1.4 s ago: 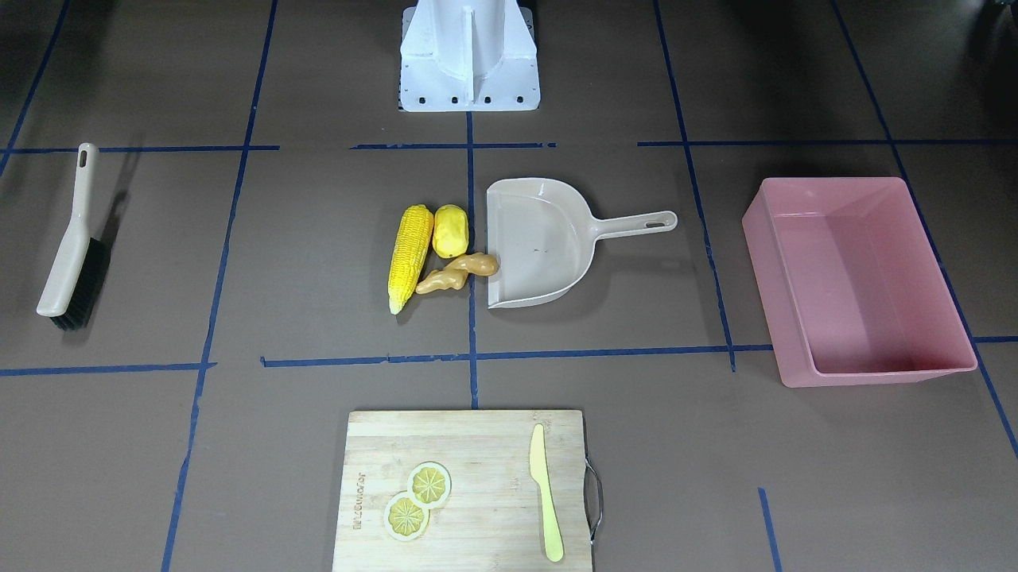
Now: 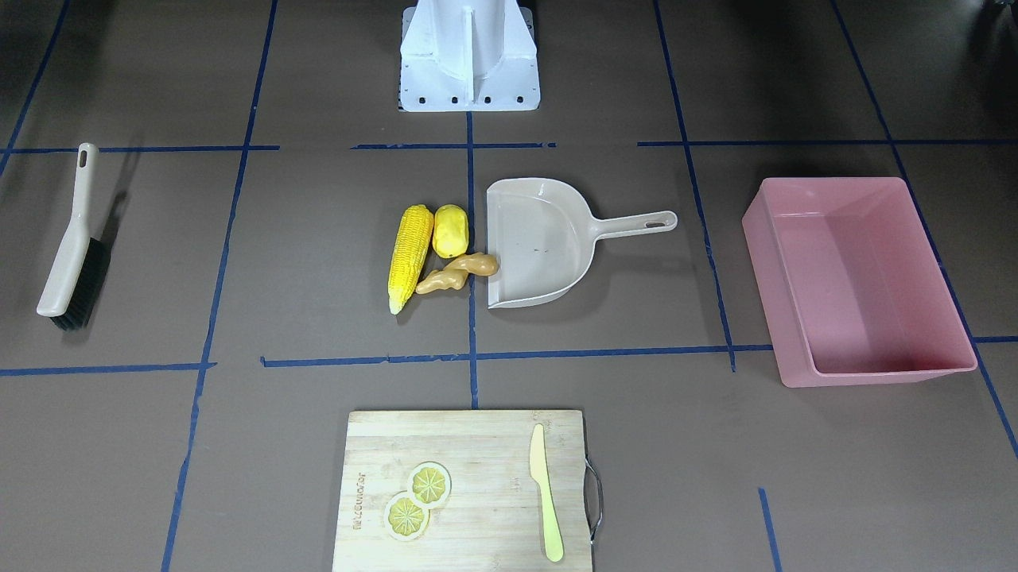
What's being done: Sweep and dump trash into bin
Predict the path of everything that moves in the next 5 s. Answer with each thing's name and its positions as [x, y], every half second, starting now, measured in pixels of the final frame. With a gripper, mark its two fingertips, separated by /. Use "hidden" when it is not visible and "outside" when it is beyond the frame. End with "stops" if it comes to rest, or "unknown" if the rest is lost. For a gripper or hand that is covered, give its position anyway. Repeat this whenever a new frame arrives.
robot's left gripper: outside outside outside outside/[1005, 180] [979, 209]/[910, 175] [882, 226]/[818, 184] [827, 233]/[768, 189] [798, 230]/[742, 184] [786, 227]/[732, 181] [774, 225]/[722, 179] [770, 225]/[719, 178]
robot's right gripper: outside outside outside outside outside outside outside [38, 183]/outside [80, 188]/[21, 187] [99, 198]/[41, 196] [118, 201]/[62, 201]

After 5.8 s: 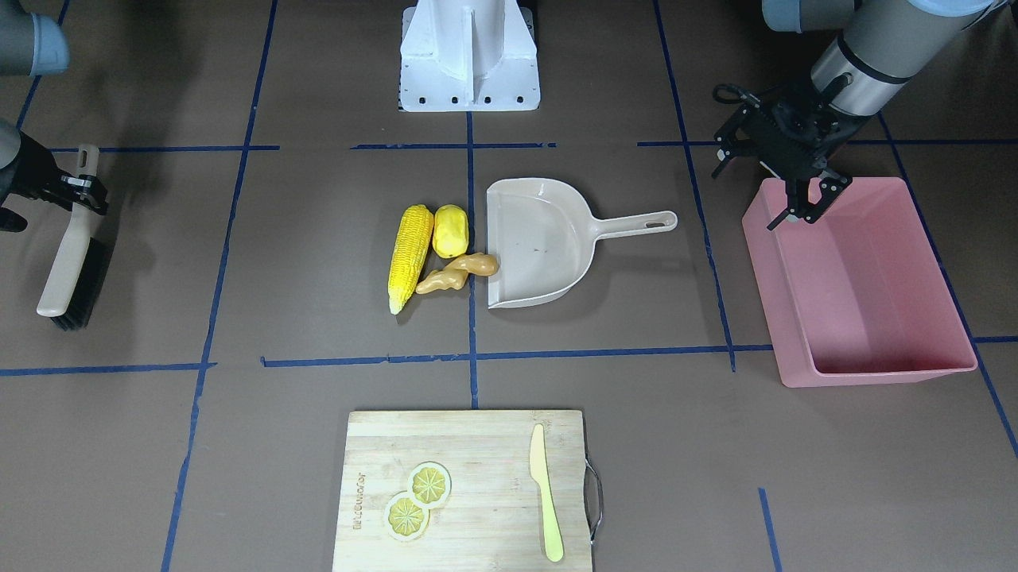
white hand brush with black bristles: [75, 249] [77, 245] [78, 241] [78, 239] [78, 237] [78, 234] [80, 232] [82, 229] [83, 227] [89, 227] [113, 225]
robot's left gripper: [769, 226]/[718, 179] [768, 226]/[718, 180] [765, 226]/[719, 178] [735, 222]/[705, 170] [692, 225]/[672, 174] [656, 238]/[641, 188] [643, 242]/[631, 193] [645, 254]/[634, 207] [640, 254]/[630, 210] [630, 251]/[624, 220] [636, 246]/[633, 230]
robot's right gripper: [111, 210]/[79, 207] [105, 207]/[90, 206] [118, 197]/[102, 196] [118, 193]/[102, 193] [117, 192]/[101, 192] [111, 191]/[94, 191] [118, 185]/[101, 184] [122, 182]/[104, 180] stops

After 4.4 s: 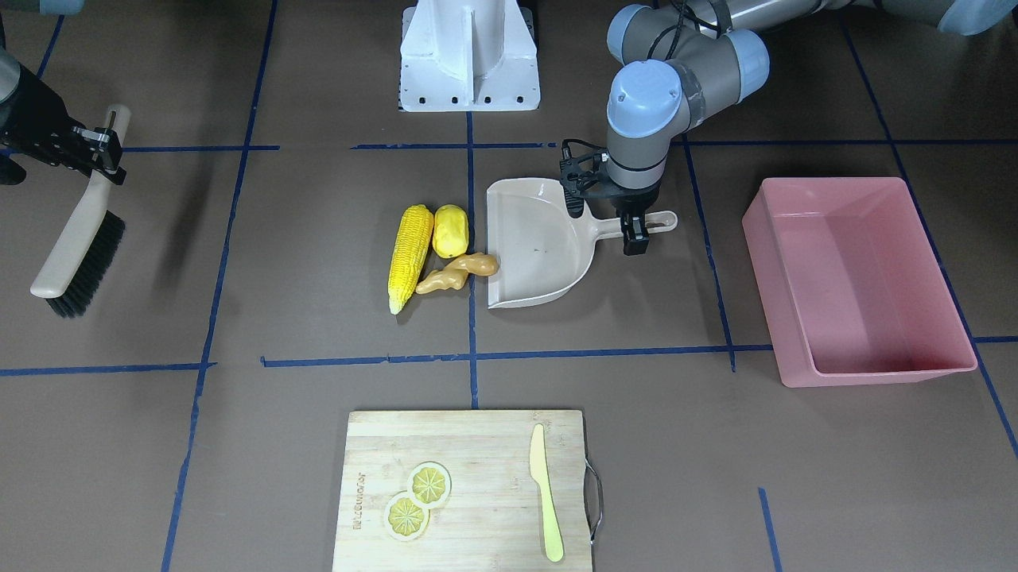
white hand brush with black bristles: [86, 227] [110, 226] [136, 224] [197, 221] [253, 223] [300, 231] [344, 242] [382, 243] [417, 236] [450, 230] [474, 229]
yellow corn cob: [409, 256] [409, 256] [409, 256] [409, 256] [409, 256] [409, 256] [409, 256] [417, 255] [440, 249] [471, 239] [496, 234]
small yellow potato: [450, 230] [450, 230] [450, 230] [450, 230] [450, 230] [450, 230] [450, 230] [453, 229] [471, 223] [500, 212] [522, 209]
tan ginger root: [458, 273] [458, 273] [458, 274] [459, 276] [458, 276] [458, 276] [458, 276] [460, 276] [475, 280] [500, 285] [520, 285]
robot's right gripper: [127, 181]/[109, 180] [128, 181]/[111, 180] [170, 178]/[153, 177] [223, 176]/[206, 176] [275, 174]/[258, 174] [316, 186]/[299, 186] [356, 200]/[340, 200] [390, 199]/[375, 200] [419, 183]/[404, 184] [449, 179]/[434, 181] [480, 187]/[465, 190]

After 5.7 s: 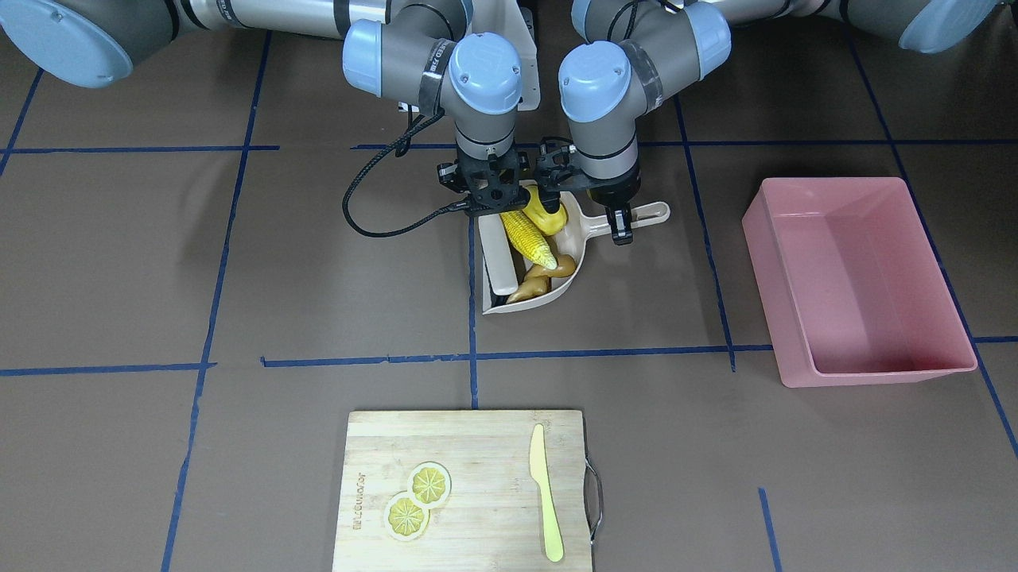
white hand brush with black bristles: [498, 232] [484, 234] [469, 235] [443, 235] [376, 229] [302, 223] [211, 218] [136, 217] [90, 222] [75, 228] [72, 234]
beige dustpan: [546, 243] [543, 244] [541, 245] [536, 245] [524, 240] [520, 235] [535, 227] [583, 225] [691, 232] [809, 229] [931, 222]
yellow corn cob: [523, 232] [520, 230] [516, 229] [511, 226] [501, 222] [497, 216] [511, 205] [560, 200] [672, 203] [790, 206] [912, 209]
small yellow potato: [544, 210] [543, 211] [542, 213] [538, 213] [526, 206] [521, 199] [536, 189] [582, 181] [684, 177] [789, 176] [895, 175]
tan ginger root: [541, 280] [539, 280] [537, 281] [534, 281] [525, 278] [523, 275] [540, 271] [595, 271] [717, 279] [845, 275] [975, 266]
robot's left gripper: [625, 243]/[622, 227] [623, 242]/[621, 226] [622, 244]/[619, 228] [616, 254]/[614, 238] [597, 249]/[594, 233] [600, 246]/[597, 229] [615, 242]/[610, 224] [656, 220]/[649, 200] [772, 210]/[757, 191] [865, 195]/[847, 178] [970, 169]/[947, 157]
robot's right gripper: [495, 190]/[480, 192] [491, 188]/[476, 191] [465, 189]/[450, 191] [453, 190]/[437, 193] [400, 173]/[383, 175] [325, 171]/[306, 172] [235, 167]/[215, 167] [150, 171]/[130, 172] [108, 177]/[88, 178] [103, 182]/[84, 183] [104, 191]/[86, 191]

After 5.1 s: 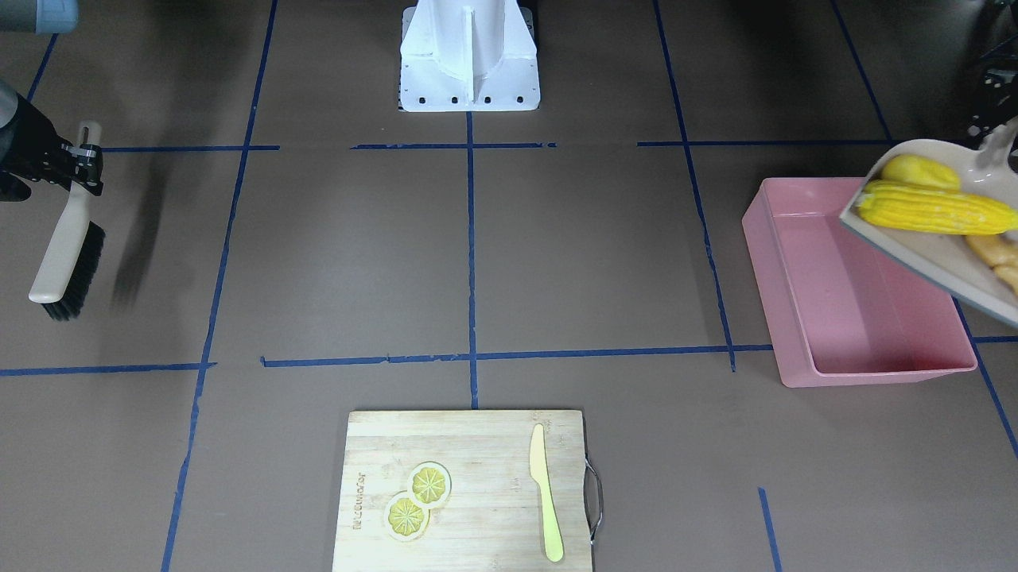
beige dustpan: [959, 221] [993, 214] [1013, 209] [1006, 205] [1005, 195] [1013, 172] [1015, 166] [985, 162] [952, 155] [929, 149] [896, 143]
yellow corn cob: [940, 210] [974, 207] [993, 204] [985, 199] [934, 218] [821, 271] [789, 284] stops
small yellow potato: [919, 175] [962, 173] [987, 170] [982, 164] [943, 175] [856, 212] [856, 233] [867, 239] stops
tan ginger root: [1005, 264] hidden hidden hidden hidden [857, 315] stops
robot's left gripper: [988, 162]/[965, 150] outside outside outside outside outside outside outside outside outside [1013, 86]/[991, 72]

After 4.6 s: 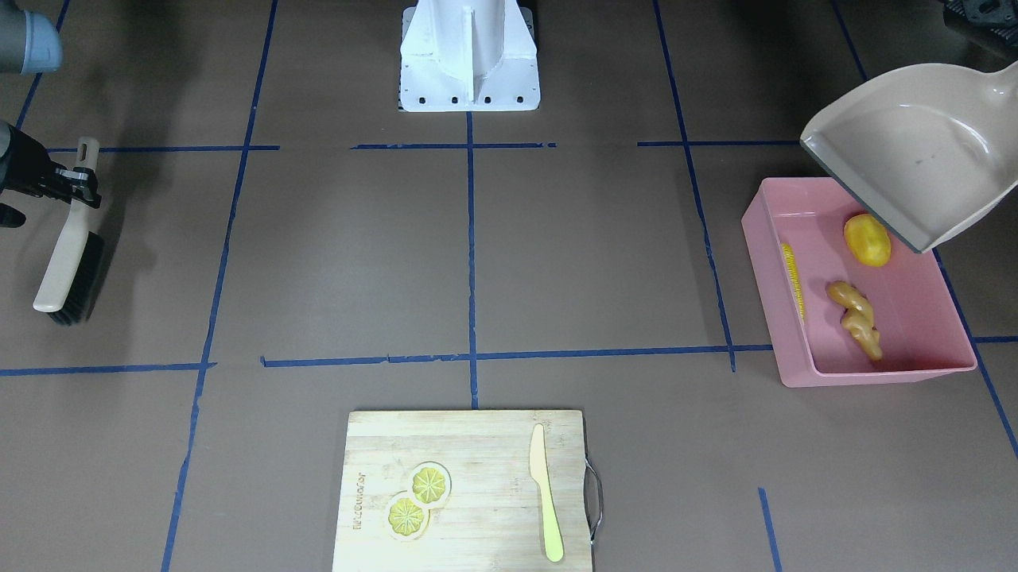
white hand brush with black bristles: [72, 245] [86, 246] [100, 246] stops
beige dustpan: [926, 148] [891, 142] [855, 137] [790, 150] [726, 164] [671, 191] [615, 219] [585, 233] [571, 240] [562, 242] [555, 243]
robot's left gripper: outside [1008, 87]/[986, 73] [967, 92]/[946, 77] [903, 103]/[887, 86] [831, 155]/[820, 138] [745, 180]/[738, 162] [691, 224]/[685, 207] [662, 239]/[658, 223] [646, 246]/[643, 230] [635, 244]/[632, 228] [627, 246]/[624, 227]
robot's right gripper: [103, 203]/[87, 203] [106, 205]/[89, 204] [117, 205]/[74, 204] [107, 211]/[49, 210] [58, 229]/outside [41, 230]/outside outside outside stops

